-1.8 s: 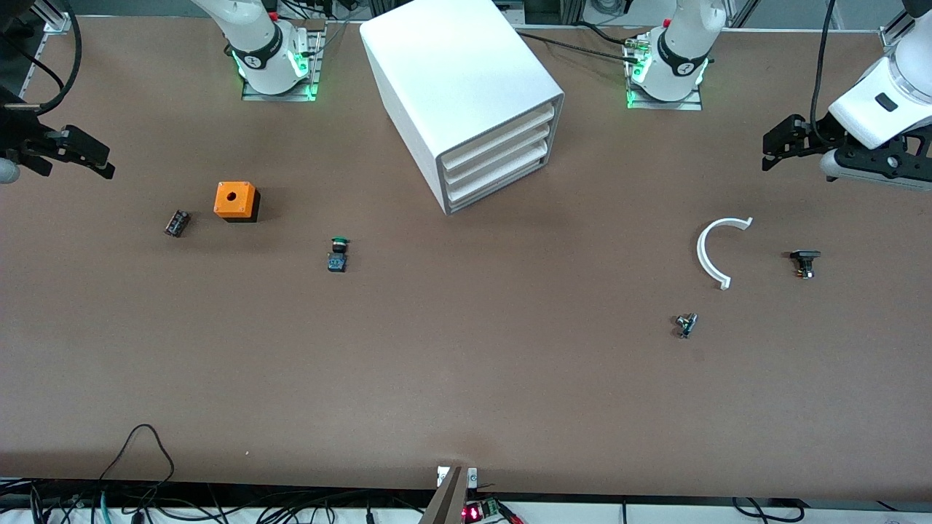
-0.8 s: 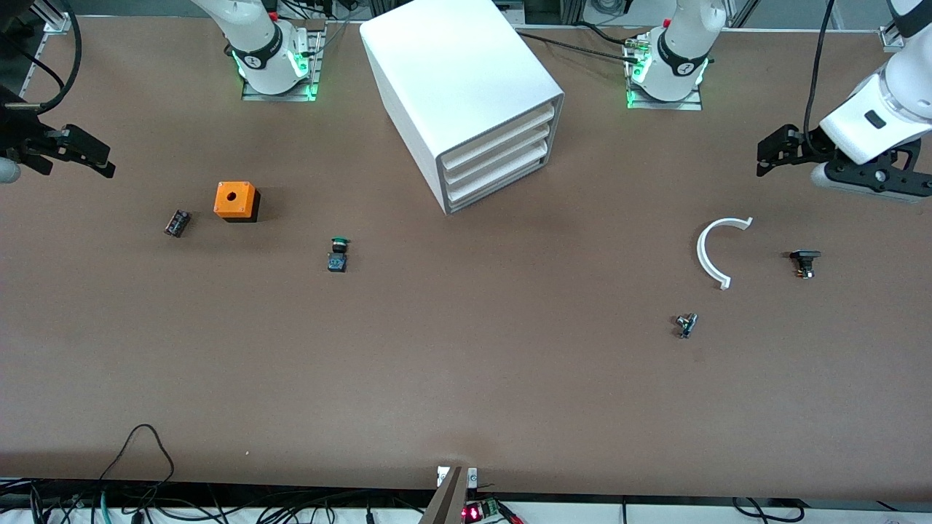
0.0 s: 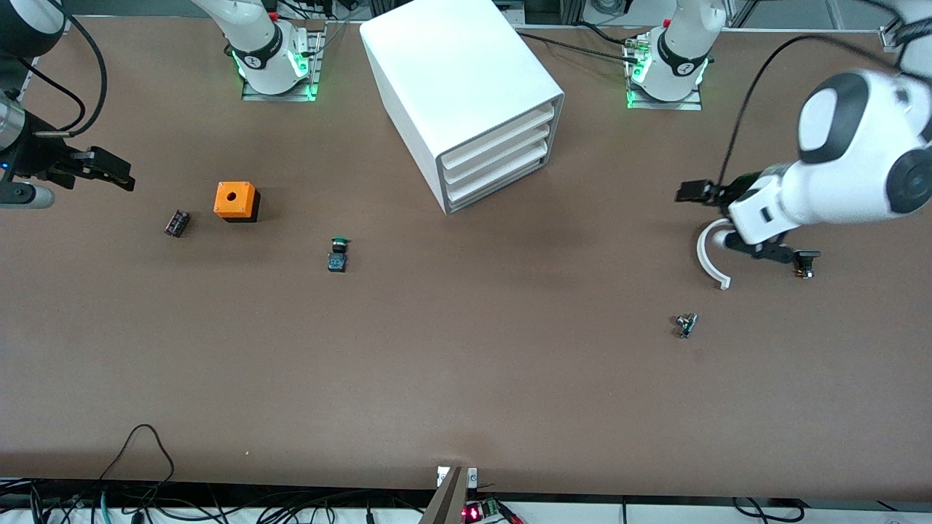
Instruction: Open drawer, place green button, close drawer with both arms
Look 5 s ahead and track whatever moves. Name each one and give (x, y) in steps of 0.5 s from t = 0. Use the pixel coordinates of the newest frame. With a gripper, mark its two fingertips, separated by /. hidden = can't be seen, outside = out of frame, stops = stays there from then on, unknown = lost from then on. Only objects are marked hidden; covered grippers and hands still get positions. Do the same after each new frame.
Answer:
green push button: (338, 255) (338, 255) (338, 255) (338, 255) (338, 255) (338, 255) (338, 255) (338, 255) (339, 257) (344, 258) (366, 245)
white bottom drawer: (478, 153) (478, 153) (478, 153) (478, 153) (485, 160) (517, 194) stops
robot's left gripper: (674, 198)/(713, 209) (565, 203)/(590, 209) (512, 185)/(531, 192) (499, 169)/(513, 176) (505, 178)/(509, 181) (540, 221)/(548, 225) (613, 246)/(631, 258) (728, 217)/(763, 244) (778, 170)/(836, 180) stops
robot's right gripper: (76, 184)/(131, 186) (129, 201)/(178, 200) (195, 227)/(242, 222) (273, 243)/(318, 240) (298, 260)/(339, 258) (314, 265)/(352, 262) (315, 259)/(352, 258) (321, 259)/(350, 259) (330, 268)/(346, 267) (325, 274)/(343, 270) (356, 279)/(371, 265)

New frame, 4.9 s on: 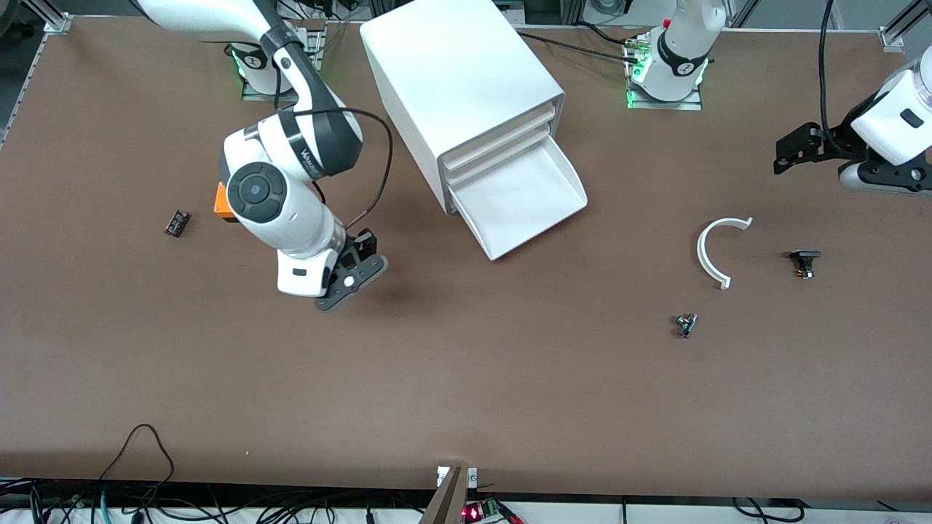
green push button: (357, 247) (407, 231) (457, 215) (493, 204) (504, 201) (514, 198) (514, 196) (513, 192) (510, 187) (507, 182) hidden
white bottom drawer: (517, 196) (517, 196) (517, 196) (517, 196) (517, 196) (517, 196) (517, 196) (516, 195) (510, 189) (504, 182) (478, 153)
robot's left gripper: (777, 169)/(836, 175) (778, 170)/(837, 176) (780, 174)/(838, 179) (781, 176)/(840, 182) (783, 186)/(842, 191) (762, 215)/(817, 220) (698, 256)/(743, 255) (636, 278)/(673, 273) (555, 266)/(588, 254) (521, 231)/(555, 222) (495, 189)/(531, 186)
robot's right gripper: (347, 279)/(363, 267) (421, 262)/(428, 243) (475, 236)/(475, 218) (500, 211)/(495, 194) (513, 206)/(507, 191) (517, 206)/(511, 191) (520, 202)/(513, 185) (507, 217)/(514, 179) (425, 257)/(461, 223) (296, 237)/(351, 235) (133, 221)/(189, 238)

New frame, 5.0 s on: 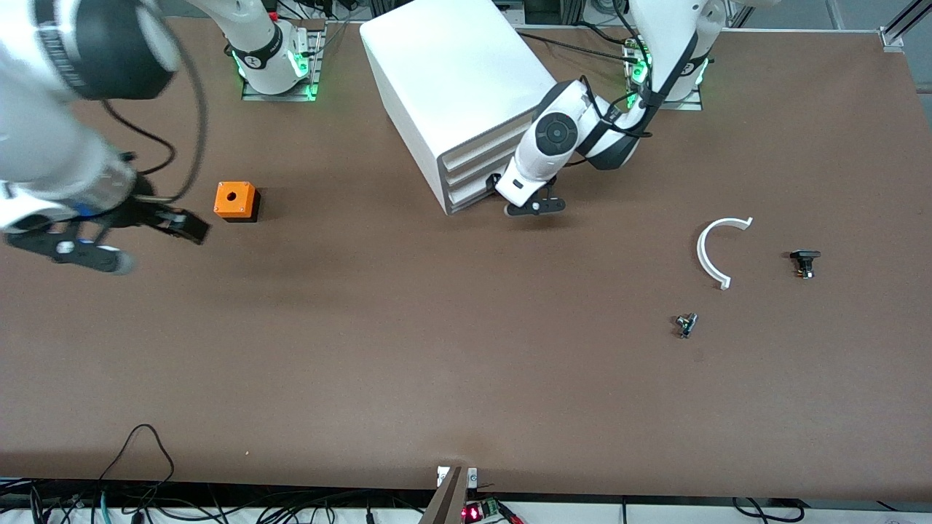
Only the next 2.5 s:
robot's left gripper: (496, 190)/(531, 186) (514, 217)/(551, 210) (651, 220)/(696, 219) (747, 159)/(806, 162) (754, 170)/(811, 171) (751, 178)/(808, 179)
robot's right gripper: (138, 221)/(194, 238) (72, 210)/(128, 221) (87, 211)/(141, 216) (89, 182)/(142, 187) (82, 178)/(137, 180) (75, 175)/(131, 178)

